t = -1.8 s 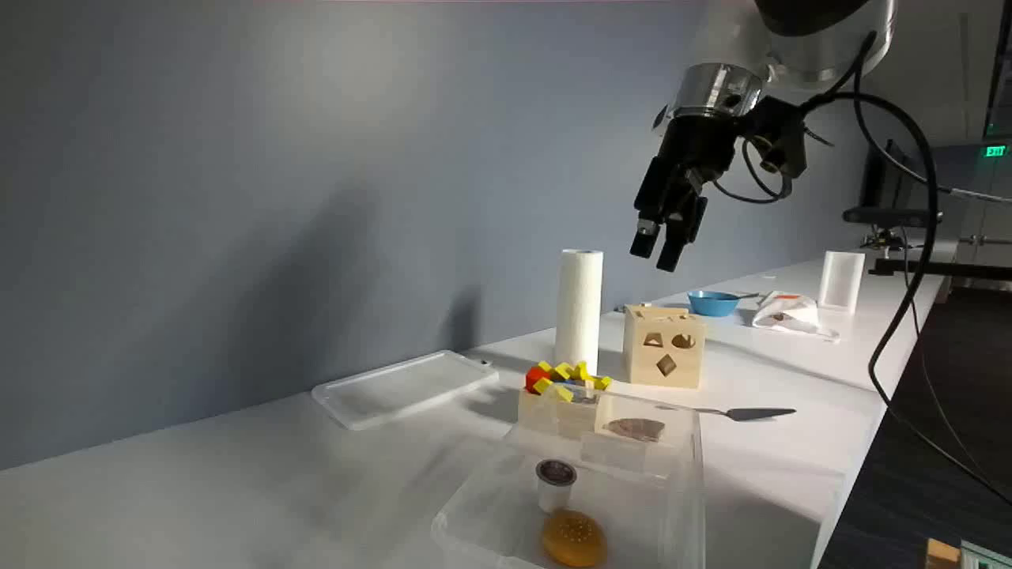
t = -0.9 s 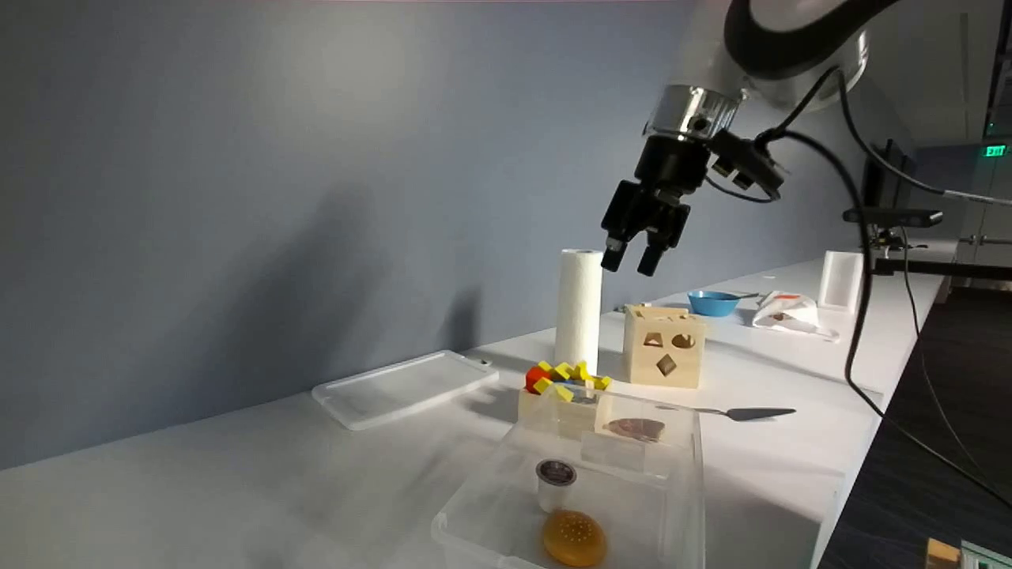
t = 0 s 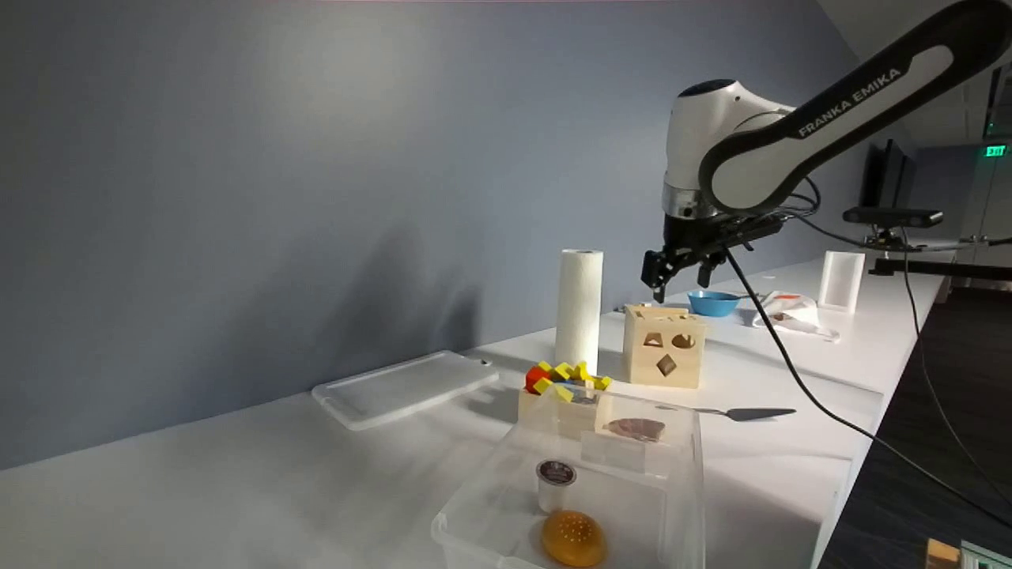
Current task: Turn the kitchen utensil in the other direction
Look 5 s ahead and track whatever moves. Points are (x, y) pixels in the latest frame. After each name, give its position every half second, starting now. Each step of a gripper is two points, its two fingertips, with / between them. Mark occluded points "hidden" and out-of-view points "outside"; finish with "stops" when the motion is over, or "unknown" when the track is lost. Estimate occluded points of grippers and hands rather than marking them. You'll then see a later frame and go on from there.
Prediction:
gripper: (700, 285)/(659, 299) (726, 325)/(695, 343) (725, 336)/(697, 353) (709, 357)/(689, 371) (714, 363)/(699, 377) (711, 371)/(698, 387) (707, 388)/(699, 407) (705, 400)/(699, 419) (700, 394)/(697, 413) (701, 397)/(701, 416) (701, 405)/(701, 414)

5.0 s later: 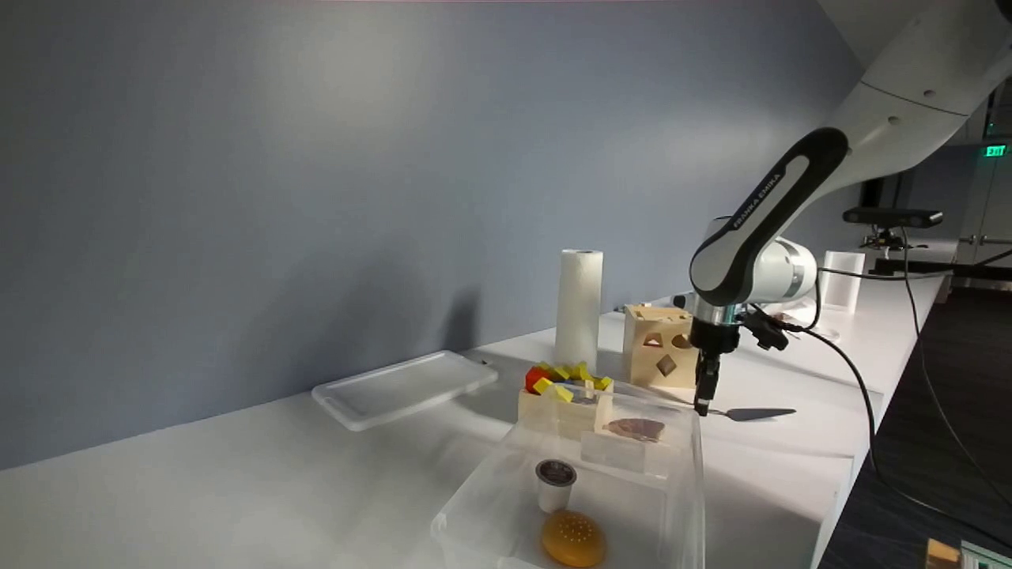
metal cake server spatula: (729, 413) (734, 414) (741, 395) (749, 366) (756, 341) (740, 342) (726, 345) (724, 358) (722, 372) (718, 390) (704, 400)
gripper: (701, 405)/(701, 414) (701, 411)/(702, 413) (711, 381)/(713, 383) (734, 347)/(740, 348) (734, 345)/(740, 346) (708, 347)/(714, 348) (726, 355)/(733, 356) (716, 366)/(723, 367) (722, 376)/(728, 376) (735, 398)/(740, 397) (722, 418)/(726, 418)

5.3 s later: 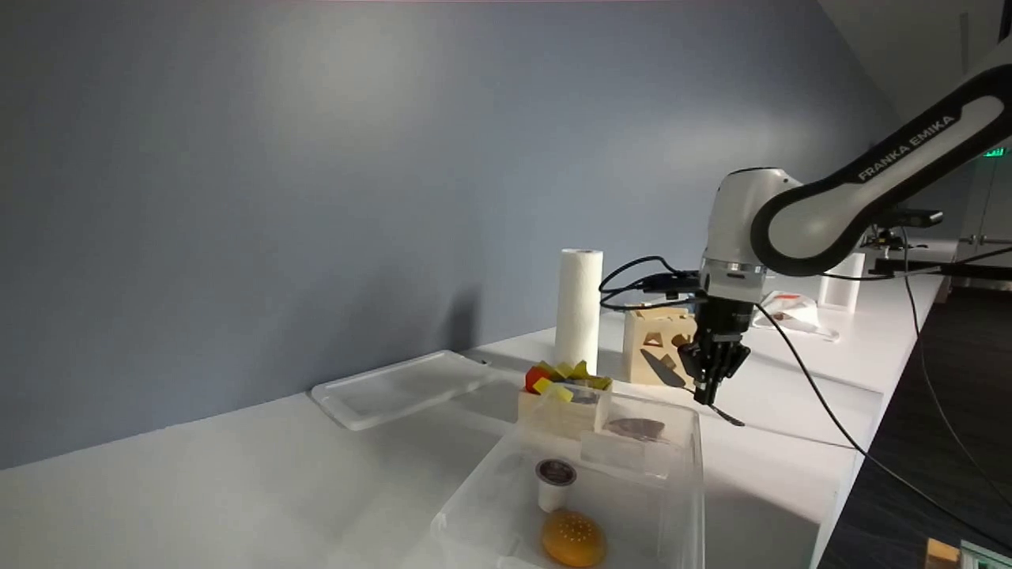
metal cake server spatula: (688, 389) (692, 399) (693, 411) (692, 422) stops
gripper: (702, 402)/(706, 401) (703, 408)/(706, 407) (708, 423)/(711, 422) (705, 436)/(708, 435) (706, 439)/(710, 437) (694, 434)/(714, 427) (659, 368)/(711, 365) (667, 307)/(724, 311) (699, 296)/(757, 301) (723, 301)/(777, 305) (731, 287)/(772, 291)

